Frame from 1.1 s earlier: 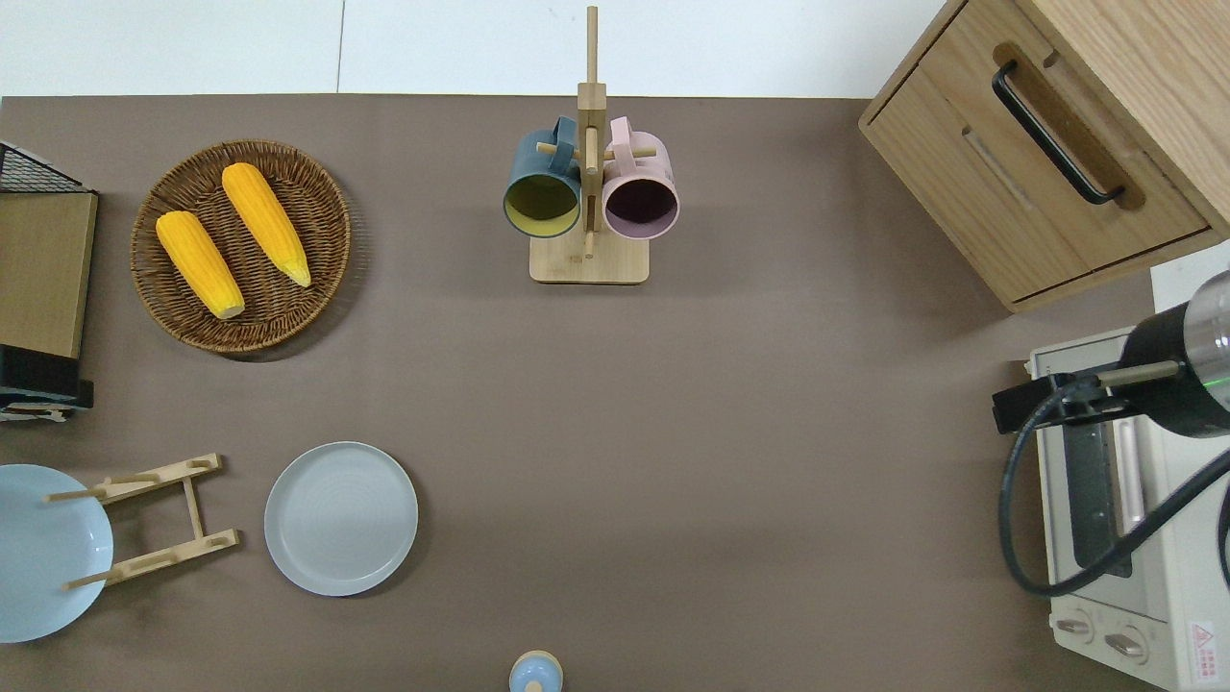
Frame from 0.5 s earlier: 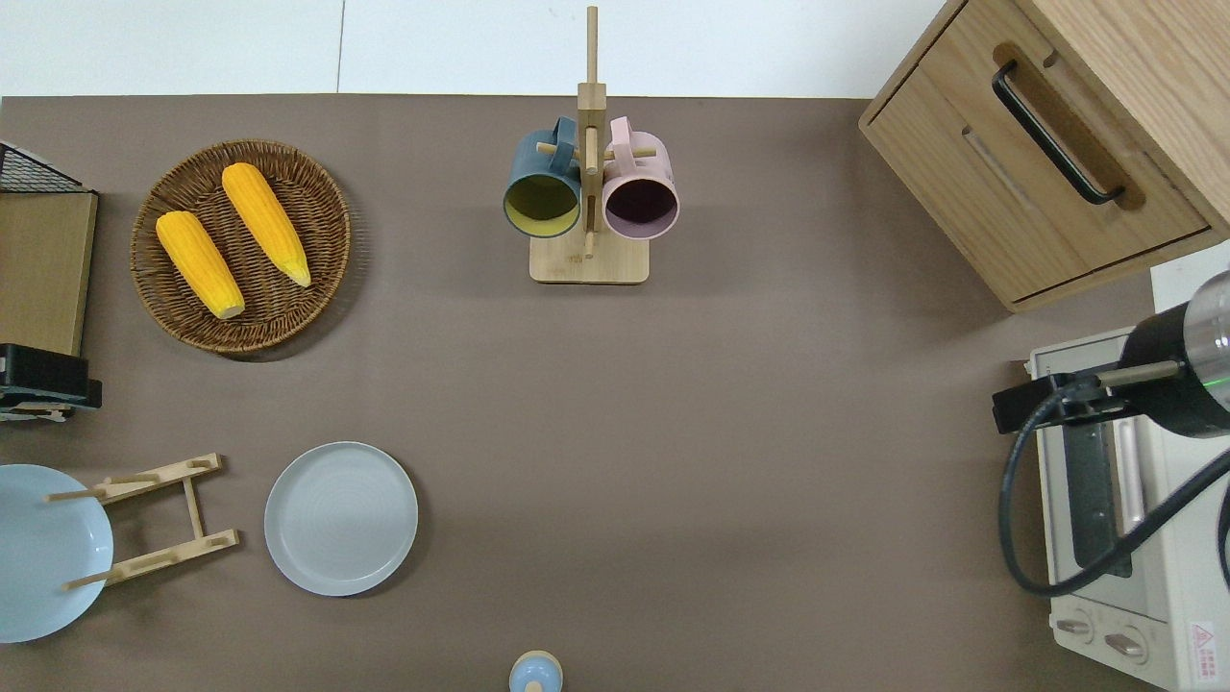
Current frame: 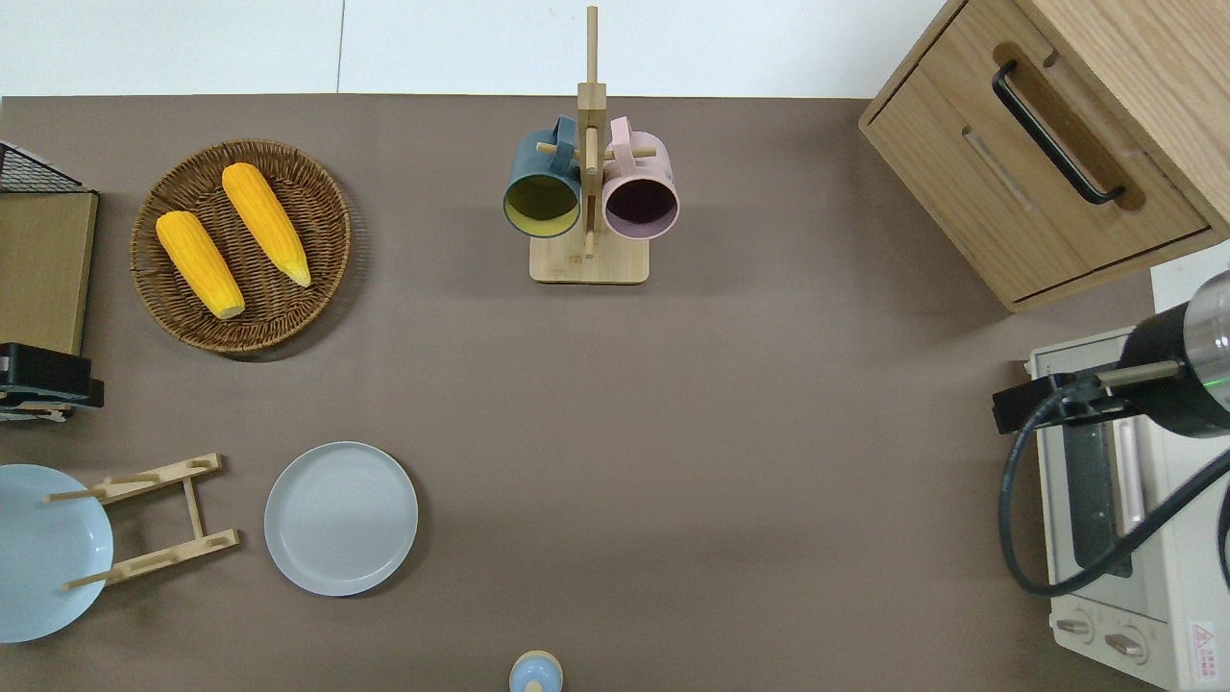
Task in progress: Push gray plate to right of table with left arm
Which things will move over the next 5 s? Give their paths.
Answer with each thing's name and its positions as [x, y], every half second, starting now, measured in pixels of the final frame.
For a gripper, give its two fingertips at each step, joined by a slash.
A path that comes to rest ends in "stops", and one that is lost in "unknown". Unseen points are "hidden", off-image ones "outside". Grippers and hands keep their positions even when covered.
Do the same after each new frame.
robot's left gripper: [101, 396]/outside [103, 397]/outside [166, 419]/[69, 436] [230, 461]/[149, 476] [287, 487]/[214, 498] [311, 501]/[244, 511] [313, 505]/[254, 514] [289, 509]/[281, 510] [287, 508]/[285, 509] [287, 508]/[286, 509] [310, 505]/[309, 505]

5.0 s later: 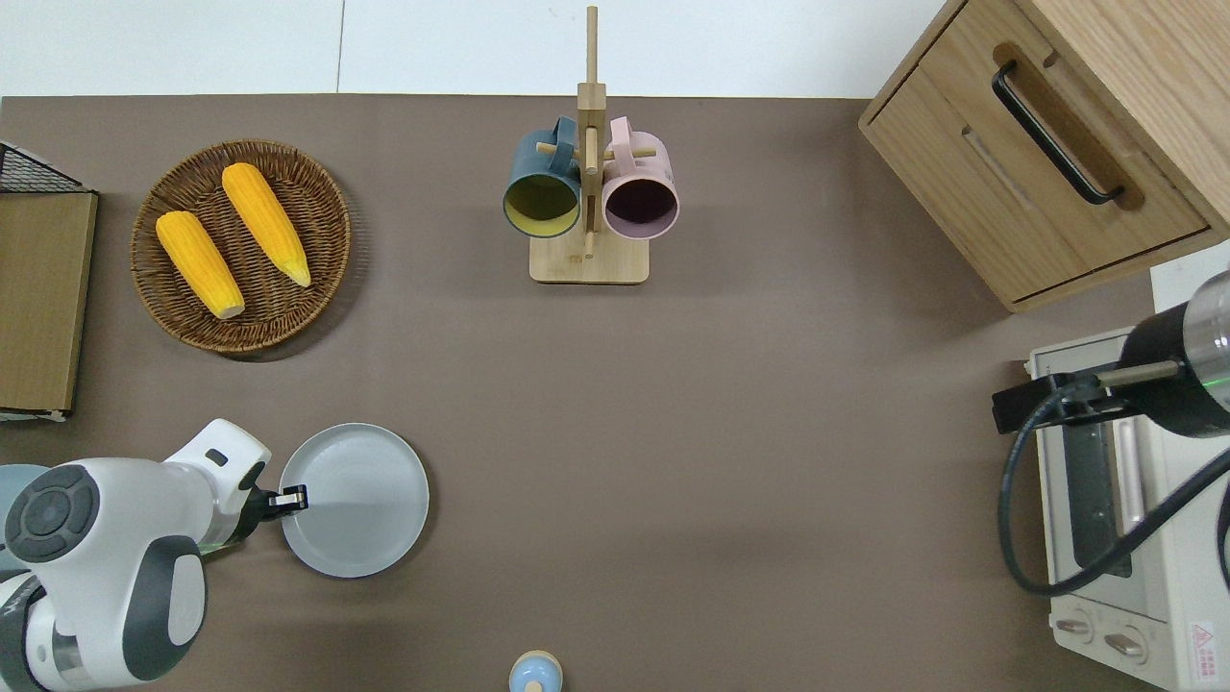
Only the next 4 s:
gray plate: [354, 500] [478, 463] [557, 454] [640, 452] [673, 458] [688, 461] stops
robot's left gripper: [310, 505]/[309, 505] [418, 487]/[417, 488] [530, 480]/[529, 481] [605, 488]/[604, 489] [643, 492]/[617, 507] [596, 456]/[527, 484] [379, 414]/[293, 429] [207, 399]/[107, 405] [193, 393]/[89, 391]

